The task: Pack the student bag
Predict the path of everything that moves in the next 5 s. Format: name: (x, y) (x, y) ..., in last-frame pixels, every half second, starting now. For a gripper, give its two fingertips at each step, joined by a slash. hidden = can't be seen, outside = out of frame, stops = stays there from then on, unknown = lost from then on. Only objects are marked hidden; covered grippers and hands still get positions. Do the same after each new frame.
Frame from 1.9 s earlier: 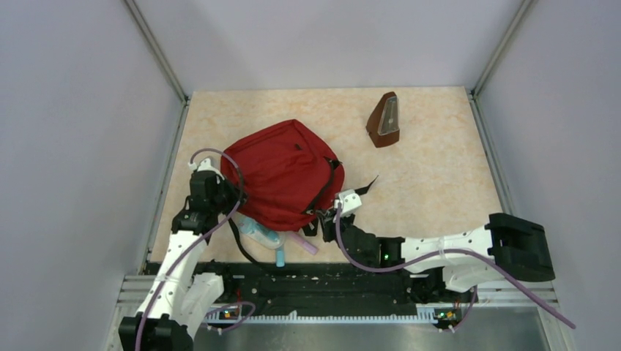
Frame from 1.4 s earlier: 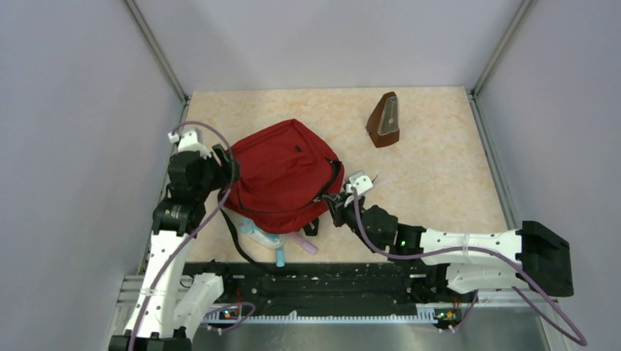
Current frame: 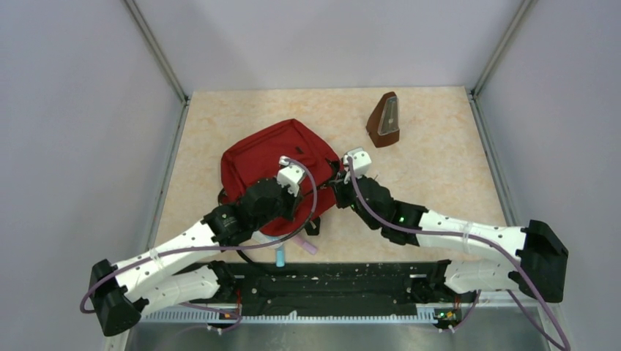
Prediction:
robot's left gripper: (302, 196)/(302, 196) (289, 197)/(289, 197) (294, 178)/(316, 189) (320, 188)/(320, 188) (311, 206)/(311, 206) (312, 210)/(312, 210) (311, 212)/(311, 212) (311, 212)/(311, 212) (311, 211)/(311, 211) (313, 208)/(313, 208) (308, 212)/(309, 213)
robot's right gripper: (332, 180)/(332, 180) (345, 158)/(345, 158) (343, 159)/(343, 159) (346, 165)/(346, 165) (335, 194)/(352, 188) (326, 202)/(338, 196) (329, 193)/(338, 190) (326, 200)/(332, 197) (330, 191)/(330, 191) (337, 176)/(337, 176) (340, 163)/(341, 162)

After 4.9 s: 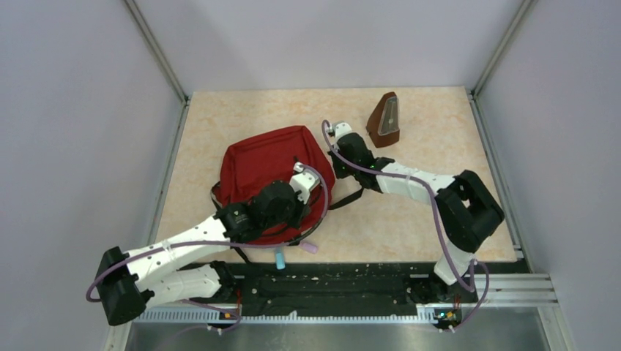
red backpack: (276, 185) (277, 187) (278, 187) (278, 187) (279, 186) (282, 180) (306, 170) (336, 178) (342, 185) stops
robot's left gripper: (310, 210)/(310, 210) (303, 202)/(323, 215) (267, 180)/(291, 185) (248, 174)/(273, 179) (245, 176)/(271, 181) (235, 171)/(262, 175) (231, 167)/(258, 171) (248, 170)/(273, 178) (281, 157)/(301, 163) (289, 165)/(307, 165) (296, 168)/(310, 166)
robot's right gripper: (335, 165)/(335, 165) (333, 155)/(355, 150) (321, 210)/(341, 208) (314, 207)/(329, 212) (305, 211)/(321, 218) (309, 178)/(309, 178) (339, 140)/(339, 140) (370, 188)/(385, 192) (385, 150)/(410, 154) (358, 154)/(371, 153) (359, 153)/(367, 152)

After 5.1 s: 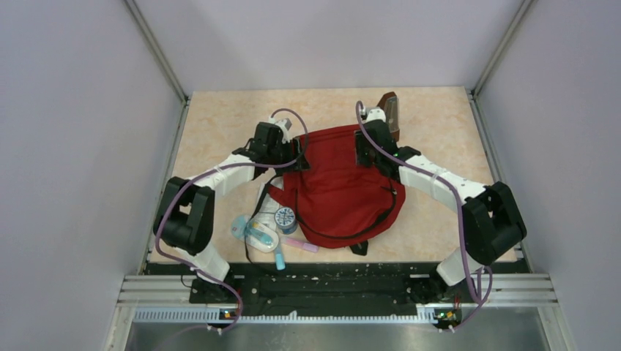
robot's left gripper: (297, 169)/(310, 167) (304, 169)/(307, 168) (307, 168)/(307, 168) (307, 168)/(307, 168) (306, 167)/(306, 167) (295, 156)/(306, 156) (293, 154)/(305, 155) (300, 160)/(311, 162) (322, 171)/(333, 179) (330, 186)/(333, 187) (336, 197)/(340, 200)
robot's right gripper: (359, 153)/(368, 152) (366, 159)/(367, 158) (357, 161)/(357, 161) (317, 169)/(317, 169) (295, 178)/(295, 178) (323, 165)/(339, 161) (346, 169)/(356, 166) (352, 190)/(355, 189) (356, 188)/(363, 187) (350, 166)/(359, 165) (356, 195)/(361, 195)

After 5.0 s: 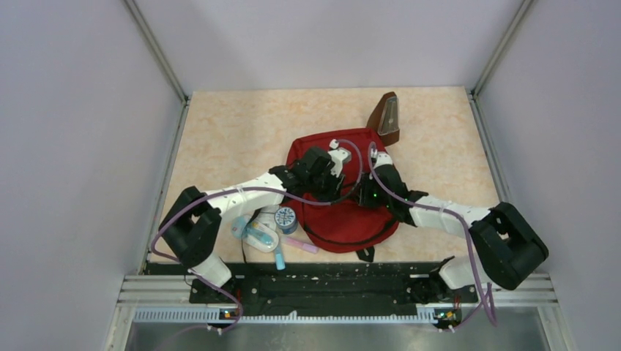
robot's left gripper: (335, 196)/(340, 200) (343, 172)/(356, 185) (342, 172)/(356, 189) (338, 162)/(348, 171) (340, 152)/(347, 158) (343, 153)/(343, 153) (342, 152)/(342, 152) (341, 156)/(342, 157) (321, 154)/(340, 166) (259, 153)/(282, 156) (229, 153)/(255, 153)
robot's right gripper: (356, 196)/(361, 195) (358, 198)/(363, 198) (359, 198)/(363, 199) (360, 199)/(365, 200) (364, 199)/(370, 200) (359, 182)/(368, 183) (356, 187)/(357, 187) (351, 178)/(368, 178) (342, 221)/(355, 208) (287, 223)/(301, 206) (272, 222)/(287, 205)

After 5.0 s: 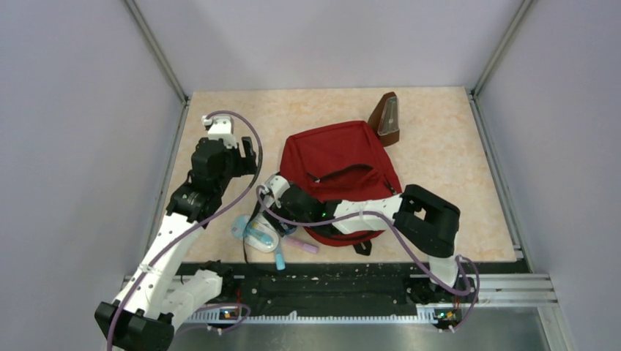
round blue and white tub: (286, 220) (293, 214) (300, 208) (329, 192) (360, 183) (369, 177) (362, 174) (362, 173) (363, 172) (362, 173) (357, 180)
robot's left gripper: (229, 153)/(254, 153) (227, 153)/(253, 152) (243, 152)/(265, 156) (305, 173)/(321, 184) (330, 159)/(346, 174) (328, 157)/(337, 165) (332, 161)/(332, 161) (333, 158)/(335, 160) (328, 162)/(340, 173) (329, 160)/(332, 163) (334, 158)/(334, 158)
robot's right gripper: (273, 223)/(288, 206) (275, 222)/(286, 209) (281, 217)/(293, 203) (354, 172)/(372, 166) (367, 171)/(386, 169) (367, 171)/(385, 169) (358, 166)/(375, 165) (356, 165)/(373, 164) (359, 162)/(376, 162) (354, 163)/(371, 162) (343, 168)/(359, 166)

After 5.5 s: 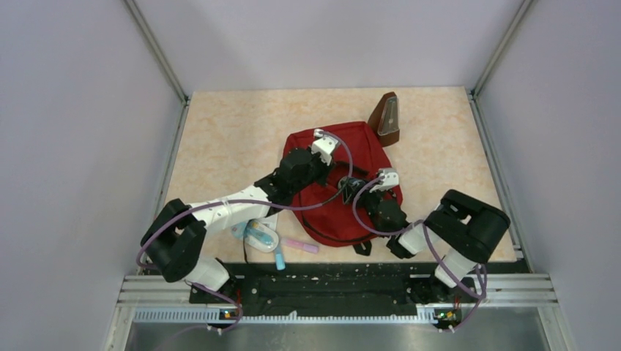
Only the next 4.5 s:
round blue and white tub: (352, 187) (348, 186) (344, 179) (338, 170) (334, 168) (333, 170) stops
robot's left gripper: (334, 162)/(334, 162) (333, 166)/(333, 166) (333, 165)/(333, 165) (333, 162)/(333, 162) (330, 159)/(330, 159) (327, 156)/(327, 156) (302, 158)/(322, 166) (263, 159)/(285, 163) (256, 161)/(279, 166) (256, 162)/(279, 166)
robot's right gripper: (344, 180)/(360, 179) (340, 192)/(356, 189) (337, 179)/(353, 175) (328, 168)/(344, 163) (321, 162)/(342, 155) (331, 178)/(354, 168) (320, 218)/(336, 200) (293, 246)/(300, 232) (298, 248)/(302, 239) (305, 254)/(308, 249)

